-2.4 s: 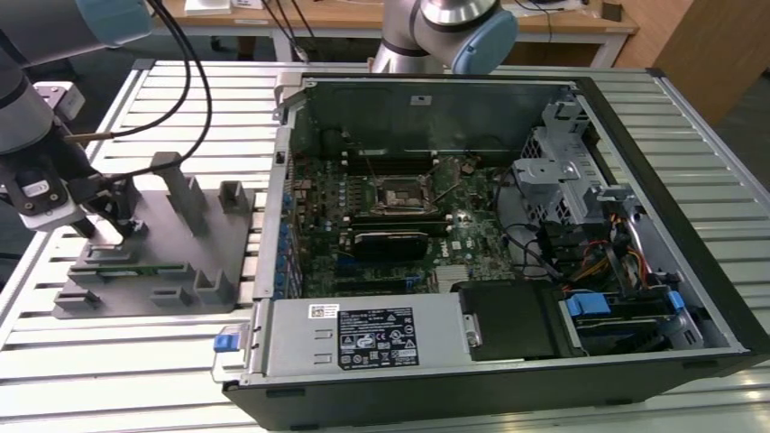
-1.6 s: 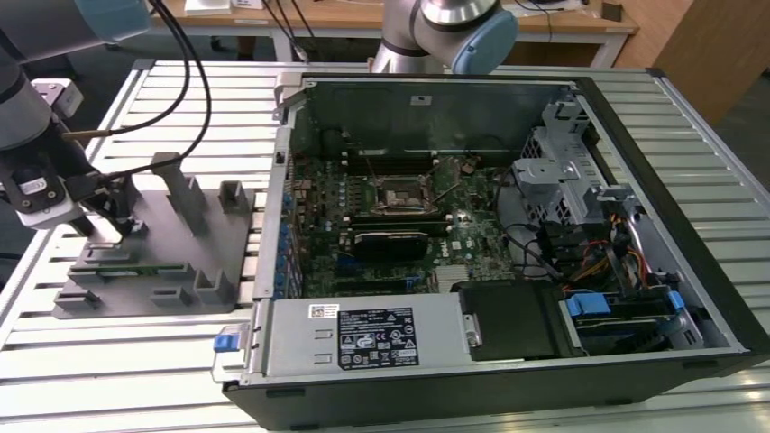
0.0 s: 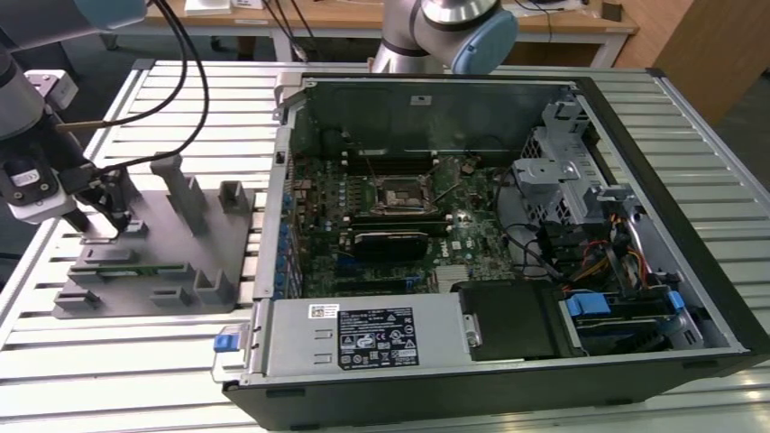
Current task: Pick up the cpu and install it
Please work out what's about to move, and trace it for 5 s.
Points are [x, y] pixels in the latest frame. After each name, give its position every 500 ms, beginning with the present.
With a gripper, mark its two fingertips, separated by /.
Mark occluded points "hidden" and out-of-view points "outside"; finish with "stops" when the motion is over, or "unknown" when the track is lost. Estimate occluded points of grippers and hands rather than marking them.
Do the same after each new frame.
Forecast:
square silver CPU: [100, 226] [98, 224] [96, 223] [95, 221] [93, 219] [90, 216] [89, 215] [88, 213] stops
gripper: [125, 231]/[92, 232] [124, 230]/[90, 231] [123, 228]/[89, 229] [121, 226]/[87, 227] [119, 224]/[85, 225] [118, 223]/[84, 223] [117, 221]/[83, 222] [116, 219]/[81, 220] stops

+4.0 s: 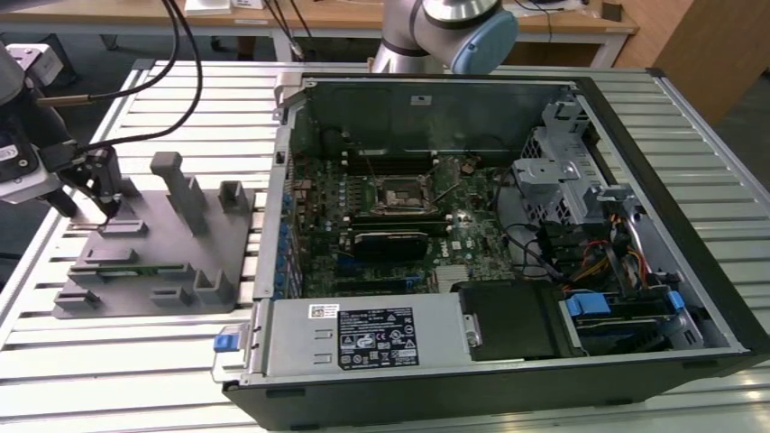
square silver CPU: [87, 212] [86, 210] [84, 208] [83, 206] [82, 205] [80, 203] [78, 200] [75, 197] [72, 194] [69, 191] [66, 188]
gripper: [115, 218]/[80, 218] [114, 216]/[79, 217] [113, 215]/[77, 215] [111, 213]/[76, 214] [110, 211]/[74, 212] [109, 210]/[73, 210] [107, 207]/[71, 208] [104, 203]/[68, 204] [101, 200]/[65, 200] [99, 197]/[62, 198] [97, 194]/[60, 195]

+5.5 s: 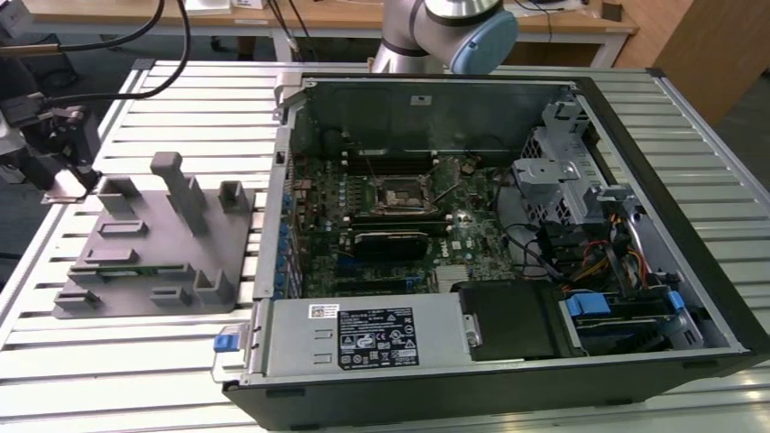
square silver CPU: [64, 185] [61, 183] [59, 179] [56, 176] [54, 173] [52, 170] [49, 166] [46, 162] [43, 158] [38, 151] [33, 144]
gripper: [95, 191]/[57, 192] [93, 188]/[55, 189] [91, 185]/[53, 186] [89, 182]/[50, 183] [87, 179]/[48, 180] [84, 175]/[45, 176] [82, 172]/[42, 172] [79, 168]/[39, 169] [77, 164]/[36, 165] [73, 159]/[32, 159] [69, 152]/[27, 152]

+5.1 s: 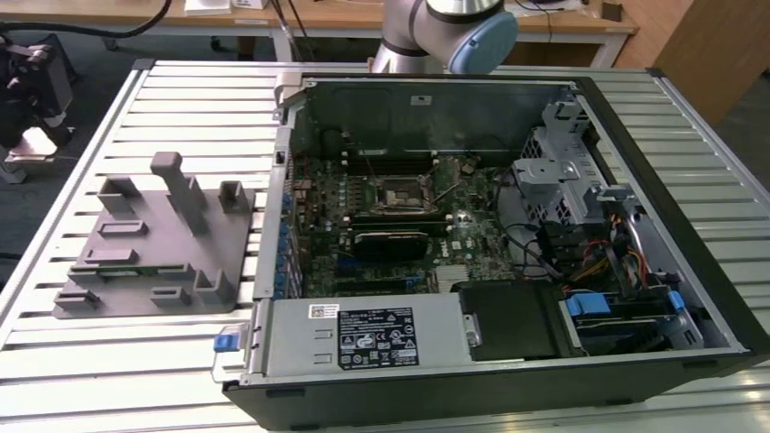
square silver CPU: [32, 143] [26, 134] [20, 124] [34, 120] [47, 116] [65, 113] [89, 113] [114, 112] [138, 112] [160, 111] [182, 111]
gripper: [68, 150]/[26, 151] [63, 141]/[20, 142] [56, 130]/[12, 130] [56, 122]/[12, 122] [78, 121]/[34, 121] [101, 120]/[58, 120] [125, 120]/[82, 120] [148, 119]/[105, 120] [170, 119]/[128, 119] [193, 119]/[151, 119] [212, 118]/[171, 118]

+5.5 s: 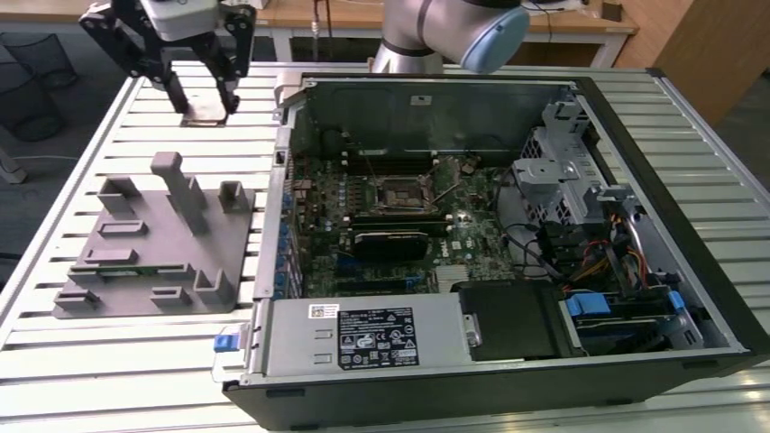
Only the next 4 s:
square silver CPU: [205, 111] [228, 110] [251, 109] [273, 108] [294, 107] [314, 107] [337, 106] [357, 105] [374, 105]
gripper: [233, 118]/[192, 118] [254, 117]/[214, 117] [273, 116]/[233, 116] [294, 116]/[254, 116] [316, 115]/[276, 115] [336, 114]/[297, 115] [357, 113]/[318, 114] [376, 112]/[337, 112] [391, 112]/[353, 112]

